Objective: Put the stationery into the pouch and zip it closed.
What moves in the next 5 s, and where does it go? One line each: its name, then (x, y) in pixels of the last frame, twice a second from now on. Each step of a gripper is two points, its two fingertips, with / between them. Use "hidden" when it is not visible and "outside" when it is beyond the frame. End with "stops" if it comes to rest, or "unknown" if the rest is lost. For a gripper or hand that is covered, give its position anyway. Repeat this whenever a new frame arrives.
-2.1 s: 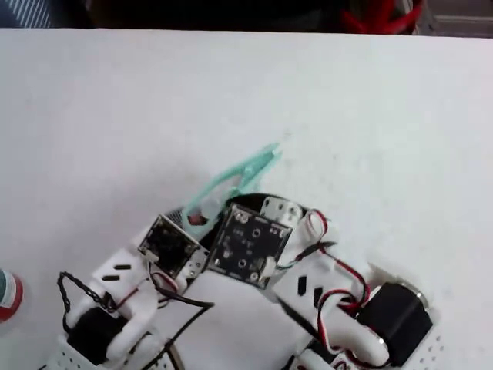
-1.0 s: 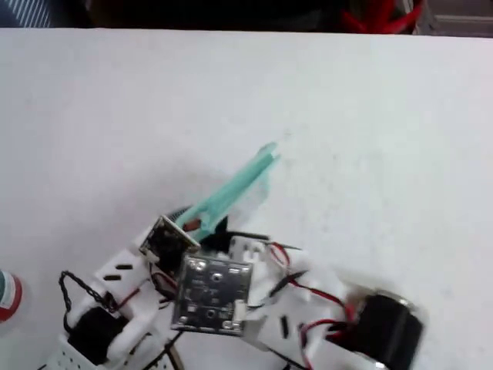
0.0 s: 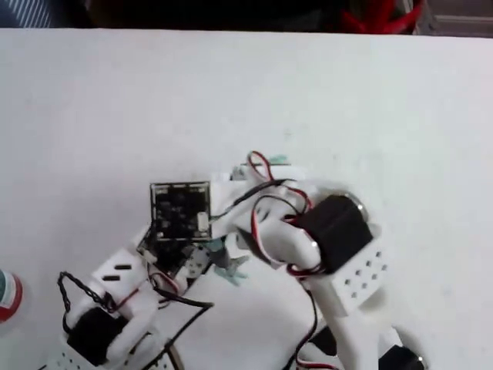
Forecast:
clear pouch with teal trim: (234, 199) (258, 203) (254, 201) (250, 199) (250, 199) (248, 207) (256, 195) (307, 120) (290, 144) (260, 186) (260, 173)
left gripper: (197, 205)/(200, 208) (152, 203)/(197, 225) (149, 190)/(189, 202) (156, 178)/(170, 183) (141, 169)/(150, 173) (108, 160)/(116, 164) (108, 175)/(154, 177) (123, 181)/(174, 182) (127, 182)/(176, 182) stops
right gripper: (217, 197)/(237, 176) (228, 192)/(233, 187) (219, 190)/(224, 185) (211, 189)/(216, 183) (218, 190)/(223, 184) (219, 198)/(224, 193) (240, 170)/(245, 165) (299, 95)/(305, 92) (257, 142)/(278, 126) (202, 205)/(236, 177) (211, 187)/(240, 163)

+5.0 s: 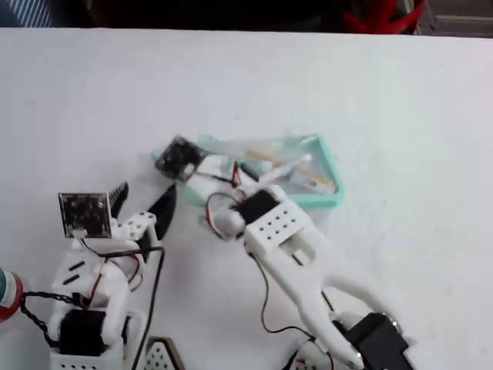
clear pouch with teal trim: (260, 173) (256, 180) stops
left gripper: (127, 181)/(176, 182) (126, 182)/(173, 183) (117, 174)/(130, 174) (88, 194)/(93, 194) (87, 197)/(92, 197) (120, 203)/(125, 203) (133, 222)/(138, 223) (131, 237)/(136, 238) stops
right gripper: (211, 187)/(240, 163) (200, 188)/(228, 170) (288, 174)/(305, 165) (324, 223)/(333, 219) (315, 233)/(320, 230) (288, 219)/(293, 216) (288, 223)/(294, 221) (300, 249)/(305, 247) (302, 255)/(307, 254) stops

